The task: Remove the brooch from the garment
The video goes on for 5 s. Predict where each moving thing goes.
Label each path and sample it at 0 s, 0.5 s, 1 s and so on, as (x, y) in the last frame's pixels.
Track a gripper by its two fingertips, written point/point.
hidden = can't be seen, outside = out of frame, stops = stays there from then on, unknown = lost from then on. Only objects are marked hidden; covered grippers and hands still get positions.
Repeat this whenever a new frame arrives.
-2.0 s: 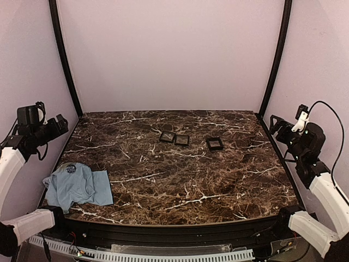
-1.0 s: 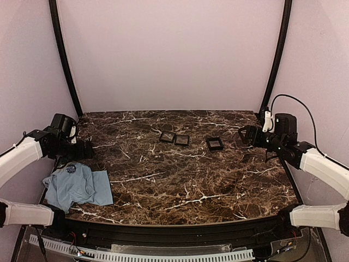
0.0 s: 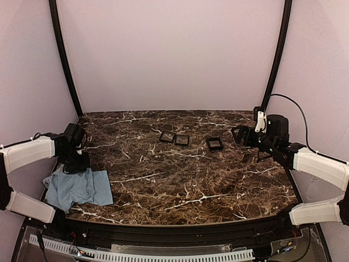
light blue T-shirt: (77, 187) (94, 176) (125, 171) (133, 173) (134, 175) (134, 181) (141, 188) (141, 189) (141, 189) (141, 189) (150, 186)
left gripper: (76, 171)/(75, 170) (98, 152)/(98, 150) (128, 143)/(128, 141) (143, 144)/(143, 143) (147, 145)/(147, 143) (147, 145)/(147, 143) (147, 149)/(147, 147) (145, 156)/(145, 154) (145, 157)/(145, 154) (145, 156)/(145, 153) (159, 139)/(159, 136)
right gripper: (237, 142)/(232, 129) (231, 145)/(224, 132) (198, 140)/(196, 135) (155, 162)/(154, 159) (143, 165)/(142, 163) (157, 174)/(156, 172) (174, 186)/(173, 184) (174, 174)/(174, 172) (174, 176)/(174, 173) (176, 172)/(176, 170) (180, 154)/(180, 151)

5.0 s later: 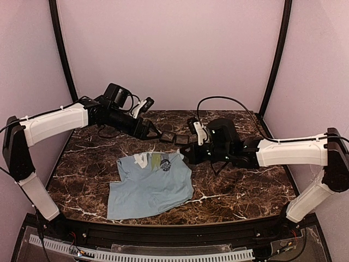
light blue T-shirt: (151, 186) (154, 185) (156, 185) (157, 186) (158, 187) (158, 187) (158, 188) (157, 189) stops
round white brooch: (181, 153) (175, 148) (171, 148) (169, 149) (170, 149) (170, 148) (168, 151) (168, 155) (171, 160) stops
left gripper: (160, 137)/(160, 134) (163, 148)/(163, 146) (166, 153)/(166, 151) (167, 154)/(167, 151) (168, 154)/(168, 152) (169, 153)/(169, 151) (167, 155)/(167, 153) (167, 159)/(167, 157) (168, 163)/(168, 161) stops
right gripper: (181, 152)/(180, 150) (176, 147)/(176, 145) (173, 146)/(172, 144) (169, 146)/(168, 144) (170, 147)/(169, 144) (176, 145)/(176, 142) (171, 142)/(170, 140) (168, 157)/(168, 155) stops

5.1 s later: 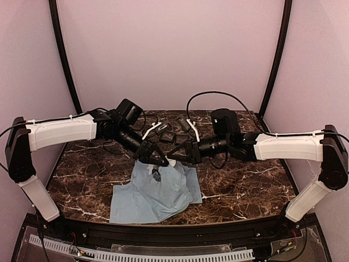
light blue T-shirt: (156, 191) (161, 188) (169, 187) (171, 185) (172, 180) (172, 179) (171, 181) (170, 183) (168, 189) stops
round white brooch: (171, 161) (175, 148) (173, 141) (173, 136) (172, 129) (169, 129) (167, 132) (167, 136) (174, 151) (175, 157) (174, 158)
left gripper: (168, 165)/(168, 163) (172, 160)/(172, 158) (174, 157)/(173, 155) (173, 152)/(172, 150) (168, 144)/(167, 141) (165, 140)/(165, 138) (165, 142)/(165, 139) (166, 145)/(166, 142) (170, 159)/(169, 157) (171, 164)/(170, 162) (171, 165)/(170, 163)
right gripper: (167, 157)/(167, 154) (175, 145)/(174, 142) (174, 138)/(174, 136) (174, 133)/(174, 131) (174, 127)/(175, 125) (171, 127)/(172, 125) (169, 130)/(170, 127) (170, 132)/(170, 130) (178, 141)/(177, 138) (176, 152)/(176, 150) (175, 156)/(175, 154)

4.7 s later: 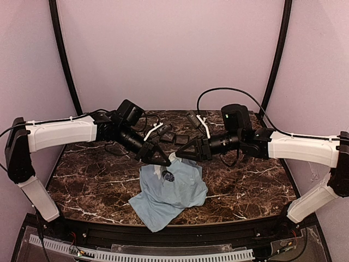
right gripper: (176, 155)/(176, 153) (175, 157)/(175, 154) (174, 159)/(174, 157) (174, 160)/(174, 158) (174, 160)/(174, 158) (173, 159)/(173, 157) (172, 160)/(172, 158) (172, 161)/(172, 159) (174, 163)/(174, 160) (176, 158)/(176, 156) (176, 159)/(176, 156)

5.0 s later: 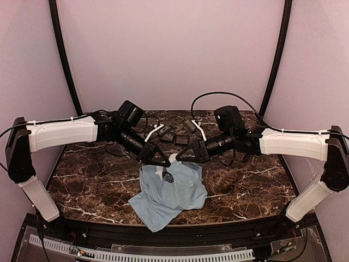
round white brooch: (174, 159) (174, 158) (174, 158) (175, 157) (176, 156) (180, 158) (190, 155) (183, 150) (177, 149) (174, 149) (173, 149)
left gripper: (170, 165)/(170, 163) (171, 167)/(171, 164) (172, 166)/(171, 163) (171, 167)/(171, 164) (171, 168)/(171, 165) (171, 167)/(171, 165) (169, 164)/(169, 162) (169, 158)/(169, 154) stops
right gripper: (176, 159)/(176, 157) (176, 158)/(176, 156) (176, 158)/(176, 156) (176, 157)/(176, 155) (177, 157)/(177, 154) (181, 159)/(181, 157) (191, 155)/(191, 153) (184, 150)/(184, 148) (178, 148)/(178, 146) (175, 148)/(175, 146) (175, 148)/(175, 146)

